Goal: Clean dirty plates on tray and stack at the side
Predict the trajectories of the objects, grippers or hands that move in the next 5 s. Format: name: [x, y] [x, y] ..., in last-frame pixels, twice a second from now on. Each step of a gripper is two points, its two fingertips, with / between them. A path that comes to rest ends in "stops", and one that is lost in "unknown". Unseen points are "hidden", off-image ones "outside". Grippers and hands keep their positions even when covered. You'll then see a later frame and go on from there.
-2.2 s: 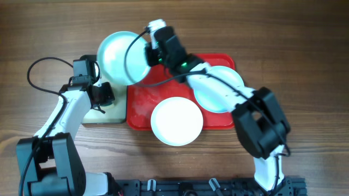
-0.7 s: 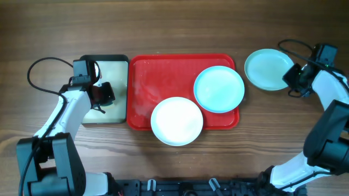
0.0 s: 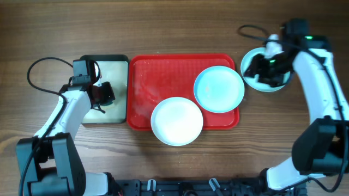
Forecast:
white plate: [177, 121] [177, 121] [174, 114] [169, 95] [167, 76] [166, 79] [166, 83] [165, 84] [165, 84] [163, 83] [162, 85]
green and yellow sponge: [106, 100] [106, 100] [106, 100] [106, 100] [106, 100] [106, 100] [106, 100] [106, 100] [106, 100] [106, 100] [102, 88]
robot's right gripper: [241, 77]/[253, 81] [204, 117]/[211, 116] [200, 118]/[200, 118] [193, 88]/[193, 88] [192, 69]/[192, 69] [188, 74]/[189, 74] [178, 66]/[189, 63] [183, 68]/[188, 67] [189, 83]/[192, 83] [184, 77]/[187, 76] [186, 82]/[186, 82]

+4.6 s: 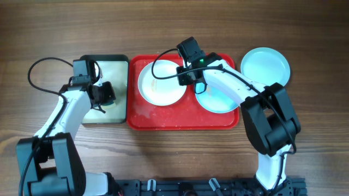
green and yellow sponge: [106, 100] [100, 85] [97, 79] [95, 79] [102, 76] [137, 78] [150, 87] [150, 89] [161, 88] [151, 83] [154, 83]
robot's left gripper: [105, 98]/[105, 98] [103, 93]/[103, 93] [94, 86]/[94, 86] [95, 82]/[95, 82] [96, 73]/[96, 73] [139, 76]/[139, 76] [147, 86]/[147, 86] [148, 89]/[148, 89] [163, 89]/[163, 89] [149, 78]/[149, 78] [145, 92]/[145, 92]
robot's right gripper: [182, 78]/[189, 76] [186, 81]/[186, 81] [183, 78]/[183, 78] [183, 80]/[184, 80] [184, 81]/[184, 81] stops

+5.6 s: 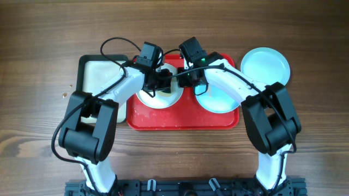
white plate: [159, 85] [158, 87] [158, 88] [158, 88] [159, 88] [161, 88] [162, 88] [162, 88] [160, 83] [152, 60] [130, 54]
green and yellow sponge: [164, 86] [125, 89] [102, 93] [104, 101] [104, 101] [104, 101] [104, 101] [103, 101] stops
robot's left gripper: [165, 86]/[166, 86] [124, 73]/[124, 73] [100, 97]/[100, 97] [102, 101]/[102, 101] [100, 100]/[101, 99] [99, 100]/[100, 100] [99, 100]/[100, 100] [98, 100]/[98, 100] [93, 100]/[94, 100] stops
robot's right gripper: [183, 82]/[183, 82] [179, 82]/[183, 82] [179, 84]/[183, 83] [181, 83]/[185, 83] [183, 85]/[186, 84] [184, 84]/[184, 84] [184, 84]/[184, 84] [184, 84]/[184, 84] [186, 84]/[186, 84] [178, 53]/[178, 53] [151, 51]/[151, 51]

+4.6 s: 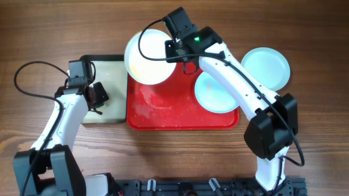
white plate: [151, 57] [126, 54] [108, 55] [102, 53] [97, 45] [98, 44] [103, 51] [114, 61] [174, 52] [251, 50] [272, 65]
robot's right gripper: [175, 51]/[175, 51] [148, 50]/[148, 50] [126, 43]/[126, 43] [116, 39]/[116, 39] [109, 28]/[110, 27] [109, 26]/[109, 26] [114, 31]/[114, 31] [133, 53]/[133, 53] [192, 44]/[192, 44] [284, 55]/[284, 55] [292, 76]/[295, 78]

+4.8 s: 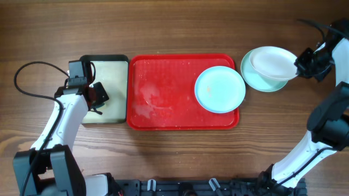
white plate: [274, 64] [267, 66] stops
light blue plate: [219, 89] [219, 89] [219, 89] [211, 88] [186, 87] [183, 88] [181, 85] [179, 84] [178, 84] [171, 89] [169, 95]
green and yellow sponge: [100, 100] [100, 100] [100, 100] [100, 100] [100, 100] [100, 98] [99, 89] [95, 78] [91, 64] [139, 73] [160, 78]
robot's left gripper: [93, 101]/[94, 100] [93, 100]/[94, 100] [94, 100]/[94, 100] [94, 100]/[94, 100] [94, 100]/[95, 100] [94, 100]/[95, 100] [93, 93]/[93, 93] [90, 83]/[90, 83] [91, 68]/[91, 68] [139, 72]/[139, 72] [158, 76]/[158, 76]
robot's right gripper: [297, 74]/[297, 74] [281, 77]/[290, 83] [239, 83]/[252, 86] [237, 90]/[237, 90] [208, 90]/[208, 90] [202, 81]/[208, 81] [206, 80]/[206, 80] [202, 81]/[203, 81] [201, 82]/[201, 82] [194, 86]/[194, 86] [193, 92]/[193, 92]

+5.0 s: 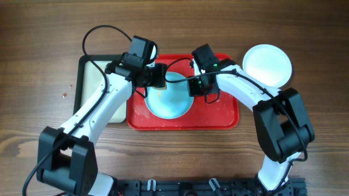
green and yellow sponge: [160, 78] [157, 87] [157, 93] [163, 94] [165, 85] [161, 90] [161, 93] [169, 92] [167, 90] [159, 89] [169, 91]
robot's left gripper: [158, 76]/[158, 76] [154, 80]/[154, 80] [157, 94]/[157, 94] [163, 95]/[163, 95] [169, 85]/[169, 85] [160, 87]/[160, 87] [158, 92]/[158, 92] [172, 93]/[172, 93] [161, 80]/[161, 80] [153, 95]/[153, 95] [172, 95]/[172, 95]

